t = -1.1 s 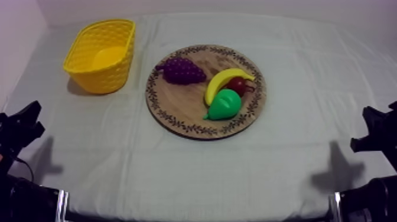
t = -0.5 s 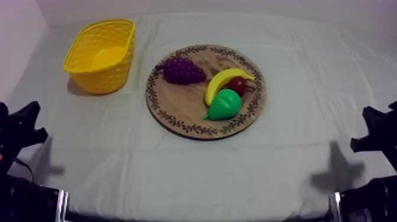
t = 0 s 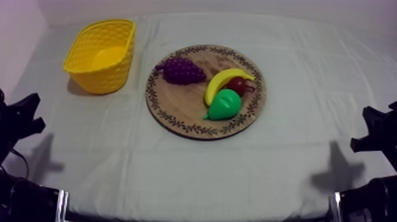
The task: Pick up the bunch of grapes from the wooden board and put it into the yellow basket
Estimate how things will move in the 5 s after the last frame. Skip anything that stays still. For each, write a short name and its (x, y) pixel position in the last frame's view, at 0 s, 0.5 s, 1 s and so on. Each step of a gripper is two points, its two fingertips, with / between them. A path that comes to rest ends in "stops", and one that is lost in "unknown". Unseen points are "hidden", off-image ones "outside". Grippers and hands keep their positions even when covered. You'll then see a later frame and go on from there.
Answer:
robot's left gripper: (33, 97)/(33, 97) (33, 52)/(33, 52) (51, 12)/(51, 12) outside outside outside (159, 24)/(159, 24) (154, 27)/(162, 47) (148, 31)/(162, 64) (161, 44)/(174, 75) (170, 56)/(182, 83)

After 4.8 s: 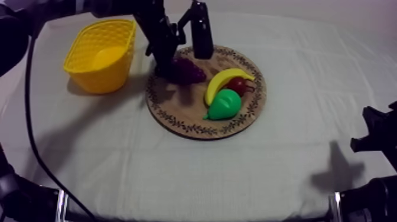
purple bunch of grapes: (182, 71) (182, 71) (183, 71) (178, 65) (170, 56) (130, 30) (94, 24) (91, 41) (102, 56) (108, 58) (110, 58)
robot's left gripper: (168, 52)/(180, 81) (171, 60)/(184, 86) (173, 64)/(184, 83) (174, 63)/(184, 82) (161, 52)/(177, 69) (116, 32)/(142, 38) (69, 25)/(94, 22) (82, 49)/(104, 47) (90, 56)/(113, 55) (81, 53)/(105, 50) (63, 56)/(73, 55)

